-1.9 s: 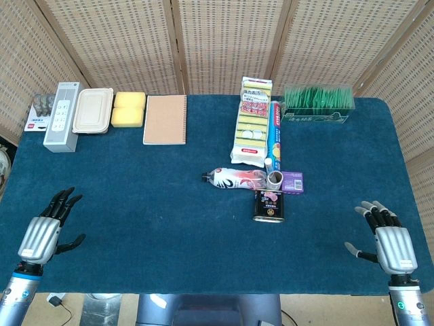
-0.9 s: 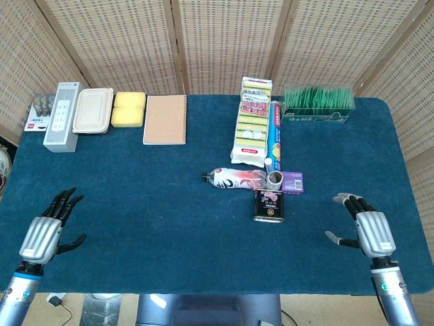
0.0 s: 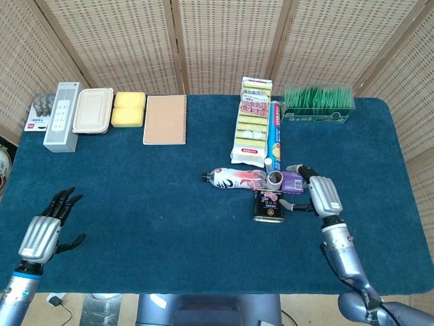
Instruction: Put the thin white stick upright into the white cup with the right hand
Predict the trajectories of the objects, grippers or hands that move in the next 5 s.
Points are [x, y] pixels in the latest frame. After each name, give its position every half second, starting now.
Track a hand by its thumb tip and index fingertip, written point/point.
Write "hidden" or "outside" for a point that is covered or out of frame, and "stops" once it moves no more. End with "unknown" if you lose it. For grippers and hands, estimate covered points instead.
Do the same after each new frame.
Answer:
thin stick with white cap: [271, 172] [271, 172] [271, 172] [271, 172] [271, 172] [271, 172] [270, 173] [270, 173] [270, 177] [273, 181] [269, 180]
right robot hand: [280, 200]/[287, 168] [267, 193]/[277, 161] [264, 187]/[273, 163] [263, 185]/[269, 165] [264, 183]/[270, 162] [267, 181]/[273, 162] [266, 182]/[271, 165] [264, 181]/[268, 168] [263, 182]/[268, 170] [264, 181]/[269, 171] [261, 179]/[267, 170]

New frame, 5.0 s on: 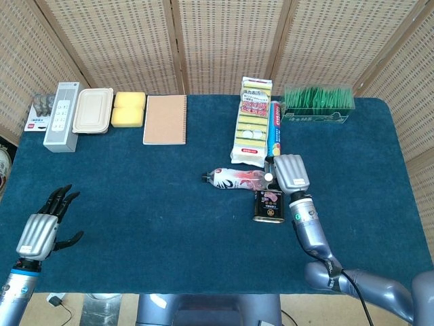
thin stick with white cap: [269, 180] [264, 177] [263, 174] [262, 170] [266, 168] [286, 163] [307, 177] [317, 192] [321, 198] [321, 200] [313, 206]
right robot hand: [261, 179]/[267, 170] [257, 175]/[263, 167] [256, 171]/[262, 163] [256, 165]/[262, 157] [259, 161]/[266, 154] [278, 156]/[286, 150] [293, 172]/[303, 166] [297, 183]/[310, 180] [305, 191]/[317, 190] [307, 194]/[318, 192] [298, 200]/[308, 199]

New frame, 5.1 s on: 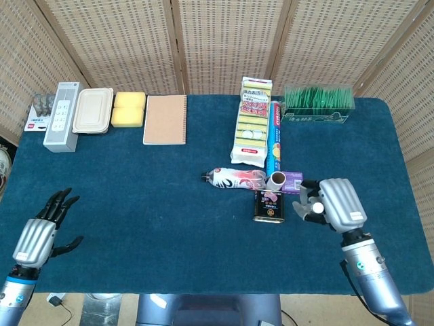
thin stick with white cap: [309, 209] [290, 183] [281, 172] [280, 169] [281, 169] [282, 171] [280, 174] [278, 175] [279, 175] [278, 174] [274, 167]
left robot hand: [83, 237]/[79, 197] [84, 238]/[83, 198] [90, 240]/[90, 200] [89, 238]/[89, 199] [88, 237]/[88, 198] [87, 236]/[86, 197] [85, 235]/[83, 196] stops
right robot hand: [294, 202]/[304, 201] [276, 178]/[286, 176] [269, 167]/[278, 165] [269, 164]/[278, 161] [272, 164]/[280, 161] [274, 166]/[281, 163] [272, 171]/[277, 167] [269, 173]/[275, 168] [270, 173]/[276, 168] [269, 177]/[272, 161] [270, 178]/[273, 154]

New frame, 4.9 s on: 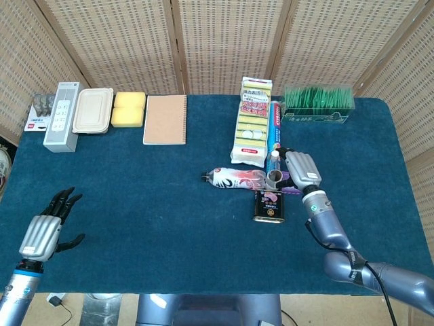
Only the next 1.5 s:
left robot hand: [84, 234]/[82, 195] [84, 235]/[82, 196] [81, 235]/[79, 195] [77, 240]/[75, 199]
right robot hand: [267, 180]/[269, 158] [280, 174]/[283, 143] [310, 189]/[313, 156] [336, 226]/[342, 192]

